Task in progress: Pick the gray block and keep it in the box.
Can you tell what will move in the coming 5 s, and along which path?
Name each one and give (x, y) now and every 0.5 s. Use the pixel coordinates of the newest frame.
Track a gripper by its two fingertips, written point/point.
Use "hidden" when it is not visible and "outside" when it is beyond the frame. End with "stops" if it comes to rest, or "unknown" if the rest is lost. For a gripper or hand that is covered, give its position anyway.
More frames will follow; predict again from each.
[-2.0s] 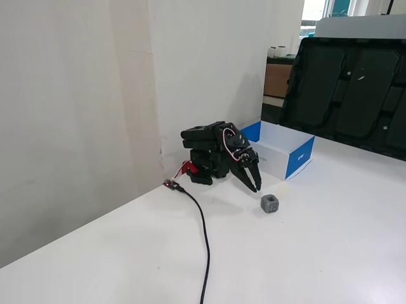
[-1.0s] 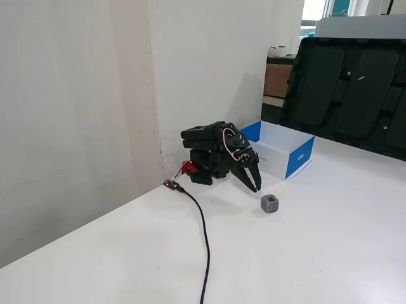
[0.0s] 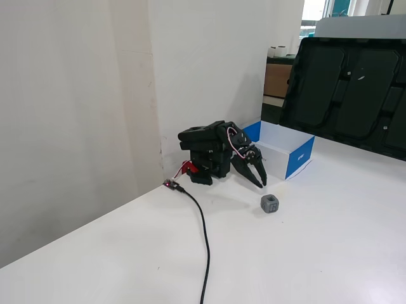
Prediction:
gray block: (270, 203) (270, 203) (270, 203) (270, 203) (270, 203) (270, 203) (270, 204) (273, 204) (282, 193) (302, 161) (297, 130)
gripper: (263, 187)/(263, 187) (268, 179)/(268, 179) (268, 180)/(268, 180) (267, 186)/(272, 188) (262, 193)/(270, 199) (267, 198)/(277, 206) (268, 203)/(276, 210) (271, 205)/(277, 210) (282, 193)/(290, 197) (298, 162)/(309, 161) (292, 134)/(302, 130)

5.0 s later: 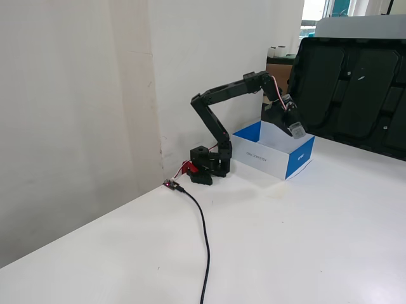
gray block: (297, 130) (284, 130) hidden hidden hidden hidden hidden hidden hidden hidden hidden
gripper: (292, 134)/(302, 130) (279, 135)/(287, 130) (275, 132)/(285, 124) (282, 137)/(288, 133) (288, 147)/(289, 146) (283, 163)/(283, 163) (270, 181)/(270, 181) (261, 191)/(261, 191) (260, 191)/(260, 191) (254, 193)/(254, 193) (253, 194)/(253, 194)

